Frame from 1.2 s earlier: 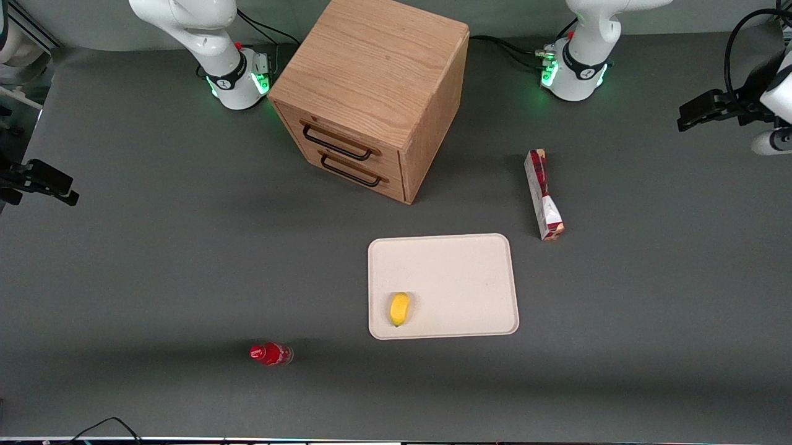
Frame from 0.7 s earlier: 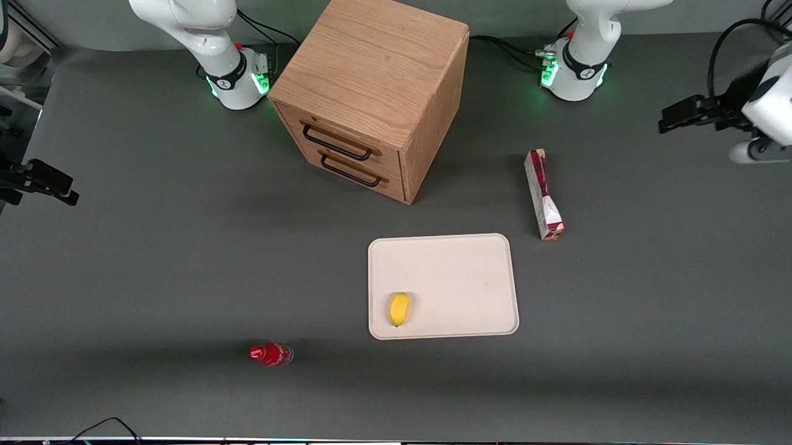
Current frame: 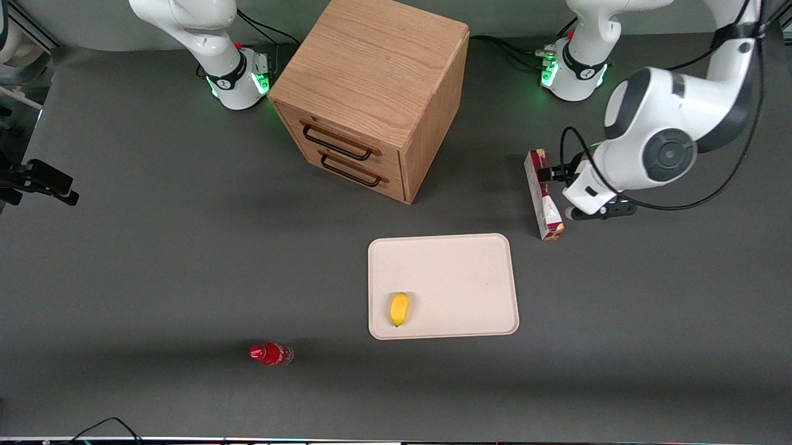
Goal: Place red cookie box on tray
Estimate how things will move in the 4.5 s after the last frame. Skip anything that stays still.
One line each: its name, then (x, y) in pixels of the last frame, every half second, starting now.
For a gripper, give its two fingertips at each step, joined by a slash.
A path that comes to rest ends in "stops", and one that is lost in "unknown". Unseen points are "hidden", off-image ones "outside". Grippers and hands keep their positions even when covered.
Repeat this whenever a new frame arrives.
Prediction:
red cookie box: (543, 194) (543, 194) (543, 194) (548, 198) (566, 206) (559, 227) (506, 263) (497, 273) stops
gripper: (546, 176)/(584, 171) (527, 188)/(561, 185) (531, 190)/(548, 188) (541, 192)/(542, 192) (570, 200)/(572, 199) (552, 220)/(553, 219) (499, 261)/(500, 261) (490, 270)/(504, 269) (509, 261)/(547, 255) (622, 193)/(671, 188)

